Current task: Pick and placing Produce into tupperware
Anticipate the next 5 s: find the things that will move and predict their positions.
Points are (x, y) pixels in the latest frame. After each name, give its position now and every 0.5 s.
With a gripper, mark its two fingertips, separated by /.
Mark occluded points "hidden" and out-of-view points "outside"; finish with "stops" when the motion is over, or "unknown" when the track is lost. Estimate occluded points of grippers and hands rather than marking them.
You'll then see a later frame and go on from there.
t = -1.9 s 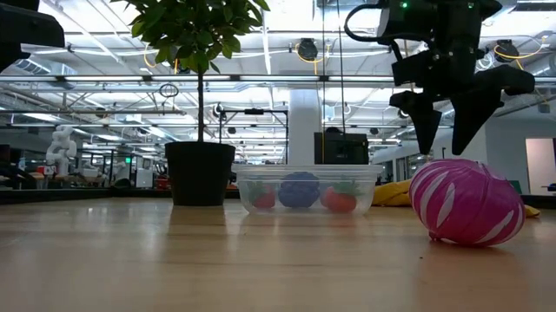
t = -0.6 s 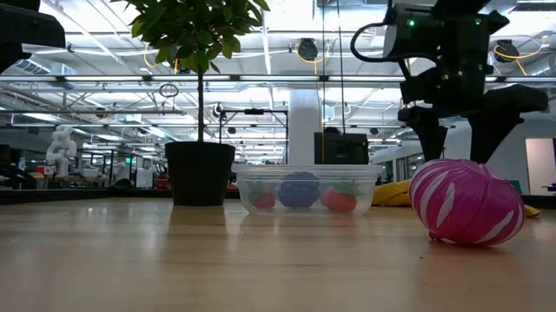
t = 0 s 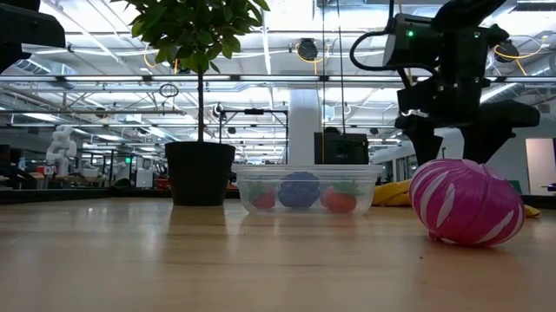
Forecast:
red toy fruit: hidden hidden hidden hidden hidden hidden (414, 166) (375, 140) (332, 132) (297, 132) (277, 127)
robot's right gripper: (462, 184)/(425, 179) (458, 192)/(424, 186) (463, 199)/(429, 192) (457, 198)/(431, 193) (456, 197)/(431, 192) (455, 197)/(432, 192) (429, 173)/(409, 170) (389, 126)/(367, 126) (345, 135)/(323, 131) (306, 137)/(287, 131) (282, 129)/(266, 124)

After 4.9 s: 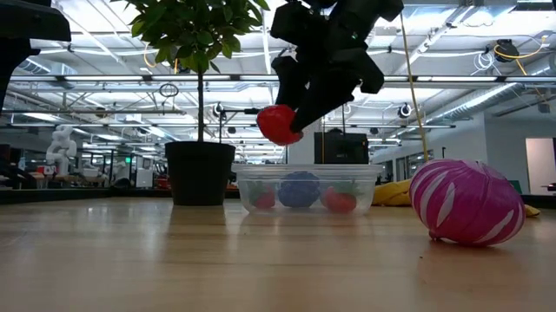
red toy fruit: (280, 125) (268, 135) (269, 146) (271, 157) (272, 167) (274, 174) (275, 180) (275, 188) stops
blue toy berry: (299, 190) (299, 190) (301, 190) (303, 190) (316, 190) stops
robot's right gripper: (290, 129)/(274, 123) (277, 136)/(261, 132) (285, 157)/(271, 152) (283, 157)/(270, 152) (280, 176)/(267, 169) (283, 178)/(269, 171) (282, 179)/(267, 167) (282, 156)/(264, 141) (380, 68)/(358, 76) (479, 95)/(450, 119) outside

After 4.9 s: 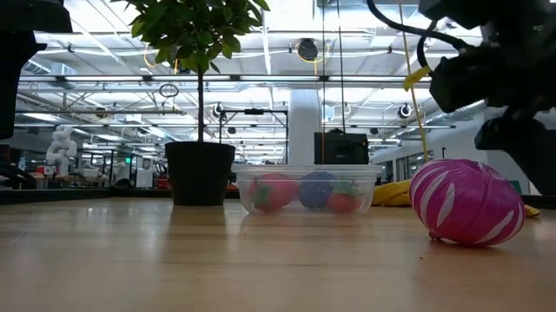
toy peach: hidden hidden hidden hidden hidden (553, 211) (553, 211) (553, 211) (539, 211) stops
robot's right gripper: outside/(553, 194) outside outside outside outside outside/(533, 215) (547, 181)/(523, 190) outside/(524, 198) outside/(533, 226) outside/(529, 228) outside/(512, 224)

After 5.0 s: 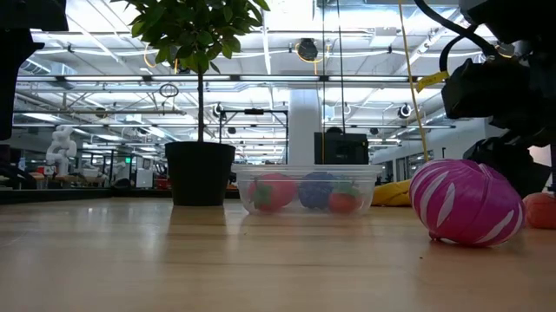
toy peach: (541, 211) (541, 211) (541, 210) (538, 210) (489, 170) (408, 116) (342, 117) (344, 150) (347, 163) stops
robot's left gripper: outside outside outside/(14, 138) outside/(15, 138) outside/(16, 138) outside/(23, 136) stops
robot's right gripper: outside/(512, 224) outside/(520, 232) outside/(539, 238) outside/(548, 239) (539, 210)/(526, 216) (403, 106)/(395, 117) (334, 120)/(329, 128) (343, 166)/(338, 171) stops

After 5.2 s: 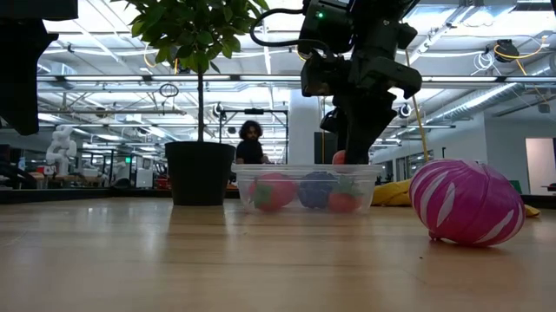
toy peach: (346, 163) (345, 172) (341, 176) (338, 181) stops
robot's left gripper: outside/(27, 135) outside/(27, 135) outside/(28, 135) outside/(28, 135) outside/(27, 135) outside/(27, 135) outside/(27, 135) outside/(7, 139) stops
robot's right gripper: (346, 167)/(339, 171) (345, 166)/(337, 170) (347, 161)/(334, 168) (354, 56)/(343, 82) (484, 64)/(453, 102) (487, 93)/(453, 132) outside/(406, 17) (406, 25)/(365, 50) (468, 126)/(411, 136) (472, 118)/(413, 133) (485, 134)/(419, 147)

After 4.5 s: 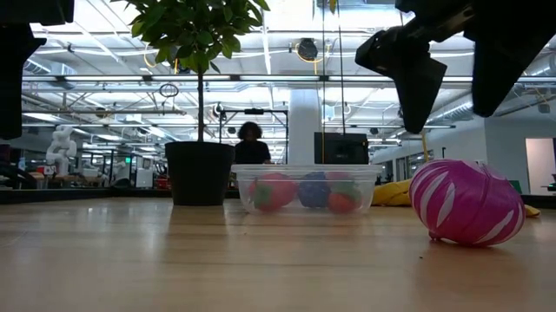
purple striped toy onion: (467, 202) (467, 202) (467, 202) (467, 202) (467, 202) (470, 202) (474, 202) (474, 202) (472, 188) (449, 169) (344, 128)
robot's right gripper: (472, 118)/(413, 133) (485, 134)/(419, 147) (505, 121)/(422, 143) (503, 126)/(410, 150) (502, 140)/(411, 161) (515, 181)/(417, 192) (519, 205)/(420, 211) (523, 233)/(427, 234) (505, 236)/(431, 236) (490, 193)/(417, 202) (347, 141)/(320, 142)

